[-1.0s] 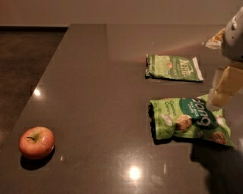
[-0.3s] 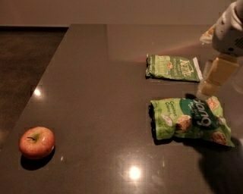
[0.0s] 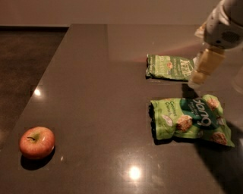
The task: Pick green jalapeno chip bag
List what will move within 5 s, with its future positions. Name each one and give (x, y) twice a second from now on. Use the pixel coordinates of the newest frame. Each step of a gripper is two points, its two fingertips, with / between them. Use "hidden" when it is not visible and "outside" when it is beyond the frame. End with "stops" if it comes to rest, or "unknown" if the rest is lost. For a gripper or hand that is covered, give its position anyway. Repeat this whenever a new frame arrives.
green Kettle jalapeno chip bag: (174, 68) (174, 68) (174, 68) (174, 68) (174, 68) (174, 68) (174, 68) (173, 66) (169, 60) (163, 49) (157, 38)
robot gripper: (193, 86)/(196, 34) (185, 75)/(191, 31) (181, 70)/(189, 32) (175, 74)/(183, 40) (169, 77)/(177, 45) (164, 80)/(172, 50) (161, 80)/(168, 54) (161, 74)/(165, 59) (161, 65)/(162, 59) (154, 54)/(155, 48) (148, 42)/(149, 36)

